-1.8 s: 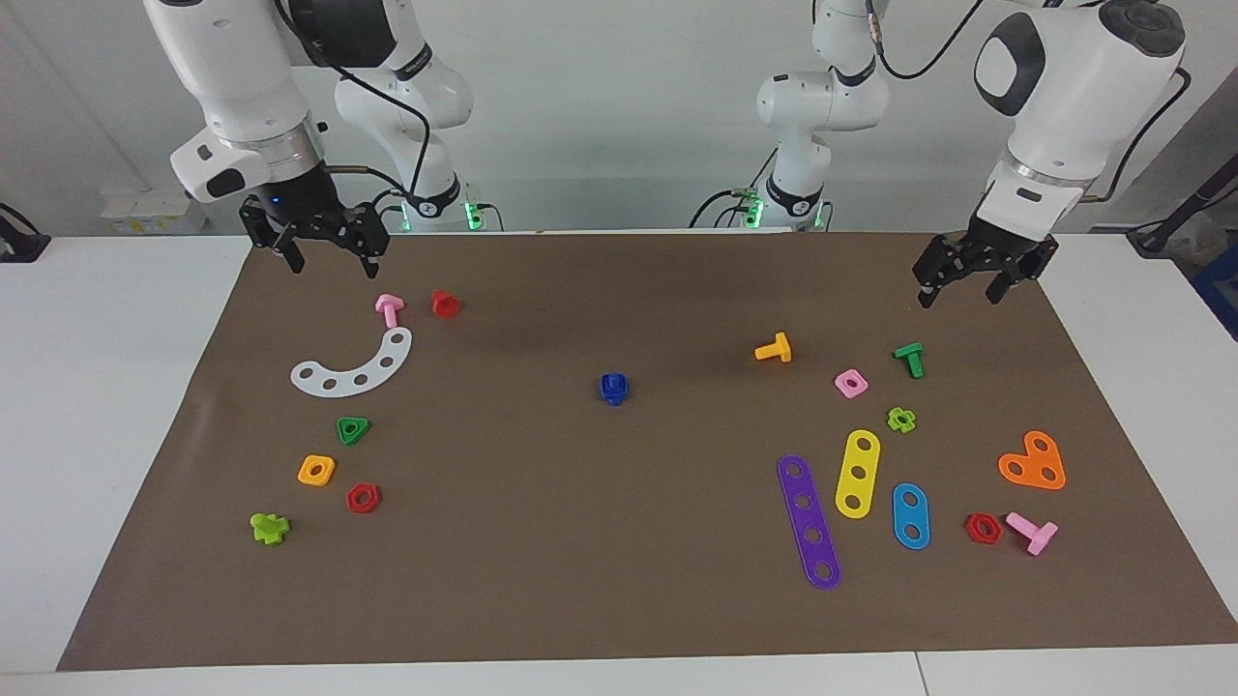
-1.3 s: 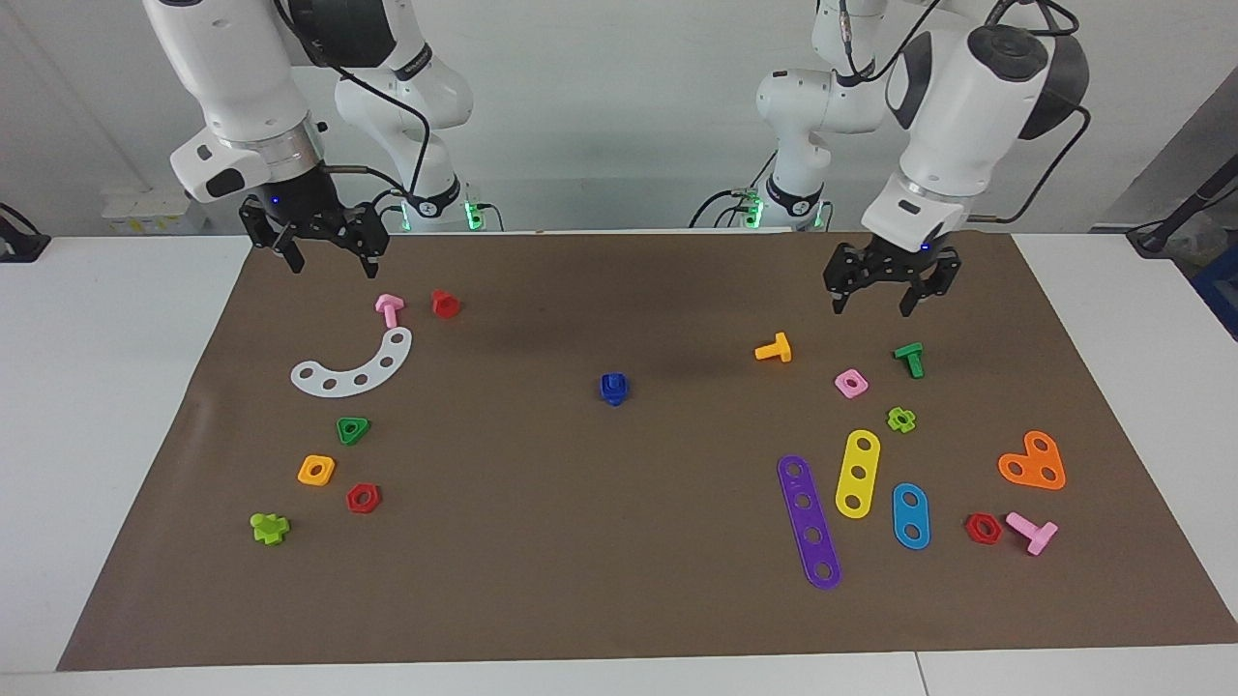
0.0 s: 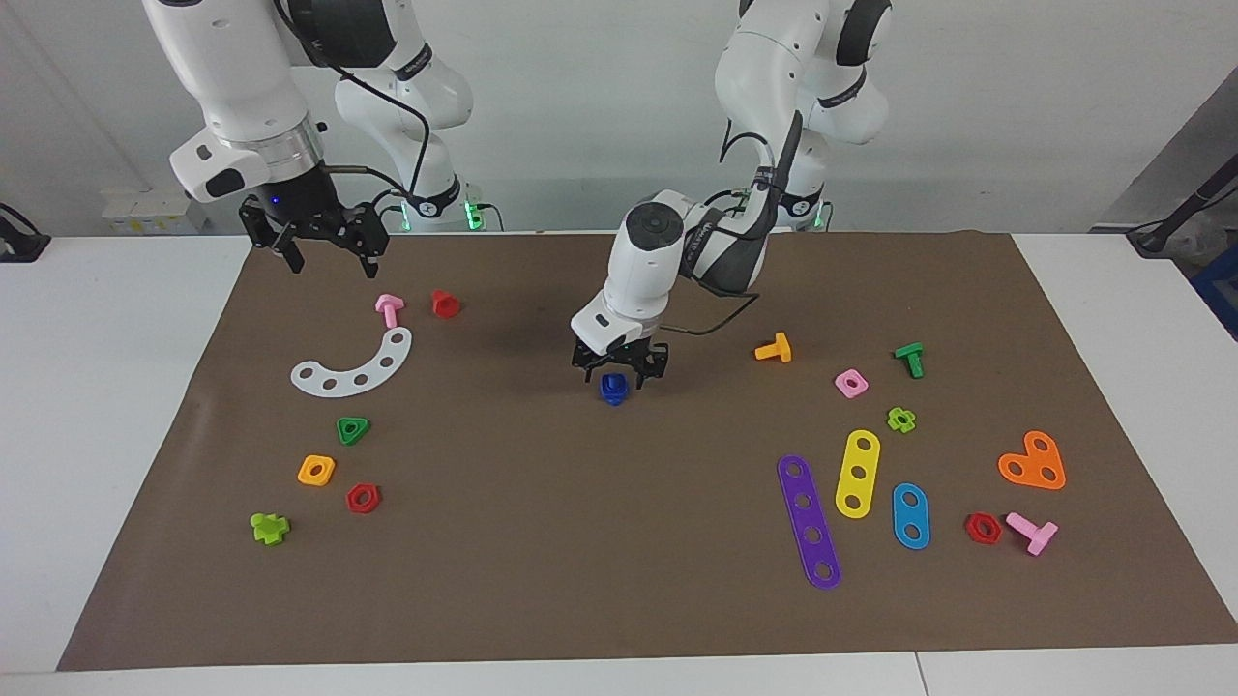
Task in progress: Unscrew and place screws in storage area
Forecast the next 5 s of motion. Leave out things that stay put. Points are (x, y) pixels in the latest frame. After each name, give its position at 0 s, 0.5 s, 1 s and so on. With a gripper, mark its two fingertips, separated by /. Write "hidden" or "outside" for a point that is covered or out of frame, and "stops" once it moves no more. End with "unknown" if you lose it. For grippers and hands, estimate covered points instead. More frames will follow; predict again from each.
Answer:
blue square nut: (613, 385) (613, 385) (611, 385) (610, 383) (646, 393) (743, 413) (803, 418) stops
robot's left gripper: (588, 379)/(635, 385) (588, 375)/(628, 381) (596, 380)/(621, 384) (597, 381)/(622, 385) (606, 379)/(634, 381) (741, 410)/(769, 408) (793, 410)/(818, 411) (793, 407)/(845, 407) (893, 346)/(945, 339) (921, 309)/(978, 301) (953, 280)/(1009, 270)
robot's right gripper: (301, 267)/(369, 273) (301, 267)/(369, 273) (300, 267)/(369, 273) (299, 267)/(368, 273) (300, 268)/(369, 273) (341, 292)/(406, 295) (444, 348)/(505, 350) (540, 381)/(594, 382) (580, 396)/(627, 396) (585, 400)/(623, 400) (591, 398)/(623, 398)

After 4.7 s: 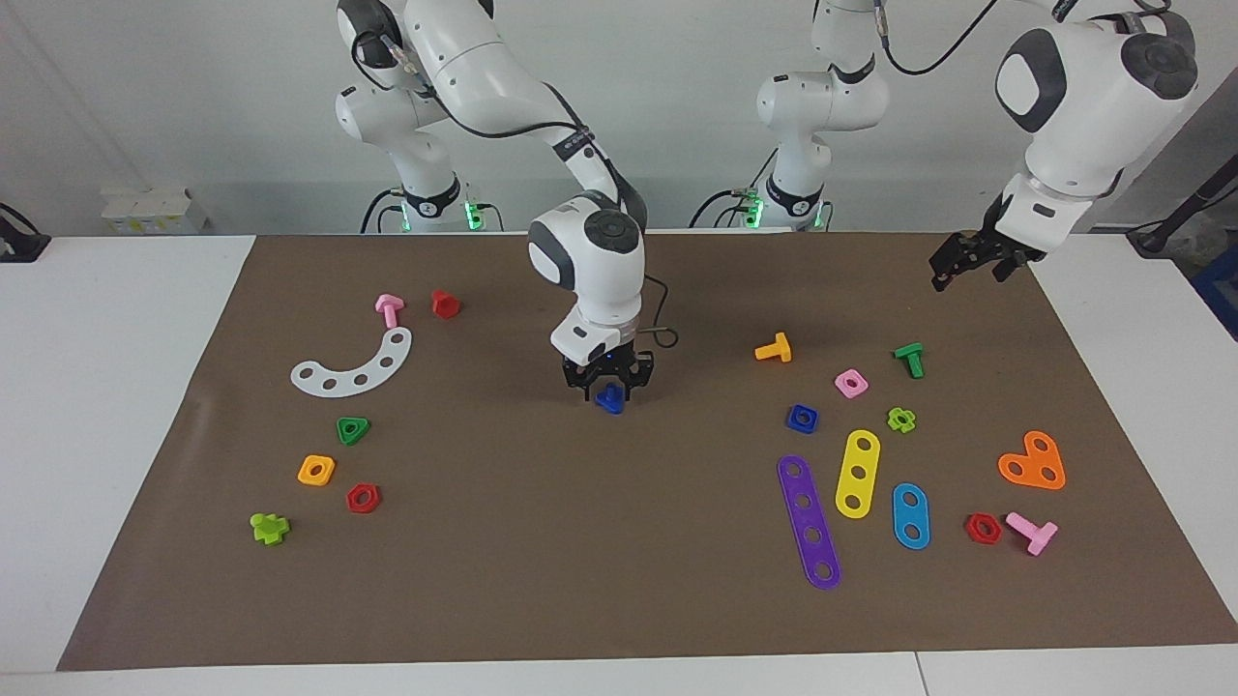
blue screw: (609, 398) (609, 398) (589, 401) (517, 419) (436, 436) (412, 435) stops
robot's left gripper: (941, 286)/(998, 276) (960, 281)/(1019, 271) (947, 275)/(1010, 268) (944, 262)/(1007, 256) (944, 262)/(1006, 256) (944, 263)/(1006, 256) (945, 262)/(1008, 256) (947, 263)/(1009, 256) (951, 262)/(1013, 255) (954, 262)/(1015, 254) (969, 262)/(1032, 254)
robot's right gripper: (588, 398)/(625, 398) (596, 397)/(623, 396) (596, 391)/(607, 391) (512, 412)/(523, 412) (423, 432)/(435, 432) (406, 428)/(417, 428) (383, 416)/(428, 418) (335, 364)/(397, 369) (313, 304)/(383, 309) (311, 259)/(382, 265) (316, 258)/(387, 263)

